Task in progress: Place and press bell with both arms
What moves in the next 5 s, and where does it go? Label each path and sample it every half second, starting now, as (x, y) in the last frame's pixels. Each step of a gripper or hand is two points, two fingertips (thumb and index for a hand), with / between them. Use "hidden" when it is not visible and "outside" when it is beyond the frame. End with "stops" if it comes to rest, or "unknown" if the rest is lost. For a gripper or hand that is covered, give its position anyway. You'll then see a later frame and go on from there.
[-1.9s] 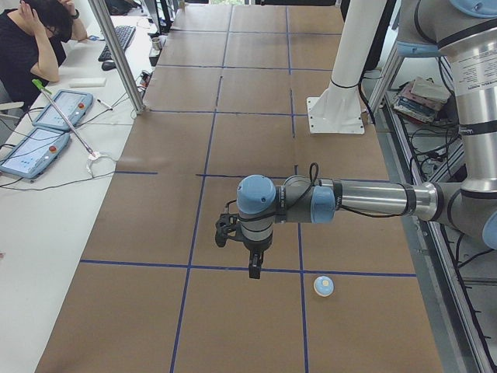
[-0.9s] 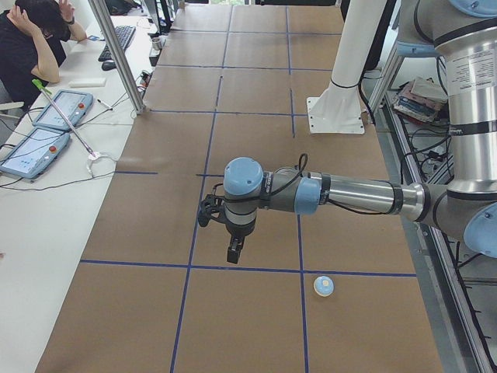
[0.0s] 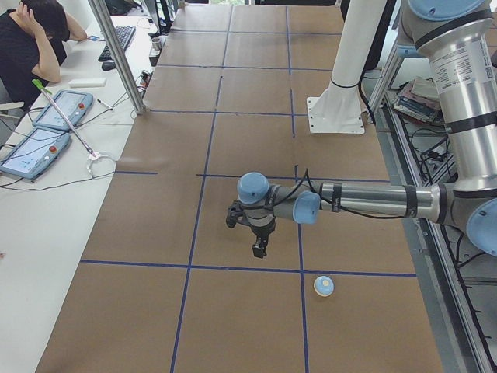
light blue bell: (324, 286) (324, 286) (324, 286) (324, 286) (324, 286) (324, 286) (324, 286) (313, 275) (295, 256) (264, 218) (233, 180)
hand on the left: (31, 10)/(24, 4) (41, 10)/(43, 5) (42, 12)/(45, 7) (43, 13)/(45, 8) (48, 19)/(50, 16) (66, 36)/(68, 37) (83, 52)/(87, 59) stops
hand on the right: outside (57, 7)/(54, 2) (58, 5)/(55, 2) (60, 4)/(56, 1) (62, 8)/(59, 7) (69, 29)/(66, 31) (75, 50)/(74, 56) stops
robot's left gripper: (270, 260)/(277, 236) (301, 286)/(307, 262) (311, 296)/(317, 271) (316, 299)/(321, 274) (320, 296)/(324, 271) (325, 296)/(328, 271) (325, 294)/(328, 271) (320, 290)/(324, 273) (294, 266)/(298, 249) (257, 225)/(259, 209) (234, 179)/(235, 164)

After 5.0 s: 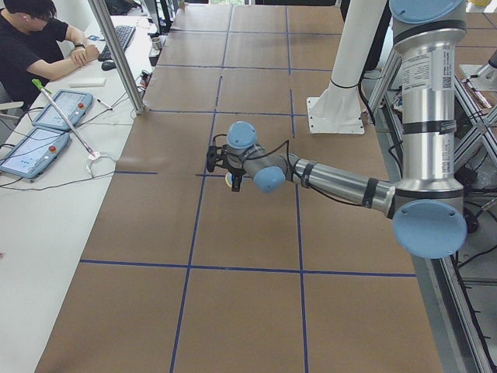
light blue bell: (233, 180) (228, 141) (222, 103) (216, 103) (214, 105) (215, 109) (215, 110) (215, 110) hidden hidden (215, 110)
robot's left gripper: (234, 179)/(235, 164) (235, 132)/(233, 121) (227, 110)/(224, 102) (218, 109)/(215, 101) (218, 111)/(215, 103) (220, 113)/(216, 101) (216, 109)/(212, 98) (217, 120)/(217, 107) (218, 149)/(222, 133) (219, 202)/(228, 183) (238, 255)/(244, 229)
robot's right gripper: (265, 9)/(263, 3) (266, 9)/(263, 3) (265, 9)/(263, 3) (266, 9)/(264, 4) (266, 9)/(264, 4) (265, 9)/(263, 4) (264, 9)/(262, 3) (261, 8)/(259, 3) (252, 15)/(248, 11) (243, 30)/(239, 25) (239, 50)/(235, 44)

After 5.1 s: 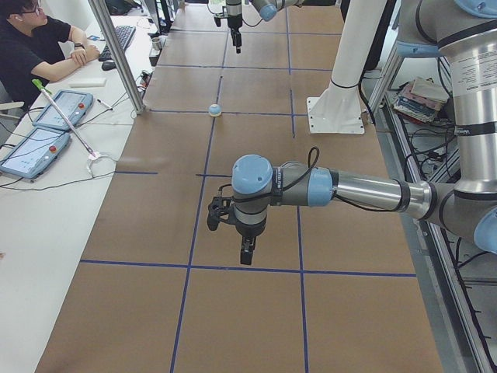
robot's left gripper: (246, 260)/(251, 233) (255, 266)/(258, 238) (255, 266)/(258, 238) (255, 266)/(257, 237) (255, 266)/(257, 237) (255, 266)/(257, 238) (256, 269)/(258, 240) (257, 272)/(258, 243) stops
robot's right gripper: (239, 56)/(235, 49) (228, 84)/(227, 77) (217, 101)/(217, 101) (213, 107)/(213, 107) (214, 109)/(214, 109) (209, 106)/(209, 106) (206, 96)/(207, 91) (212, 66)/(212, 57) (233, 36)/(229, 29) (250, 14)/(247, 8) (258, 10)/(257, 5)

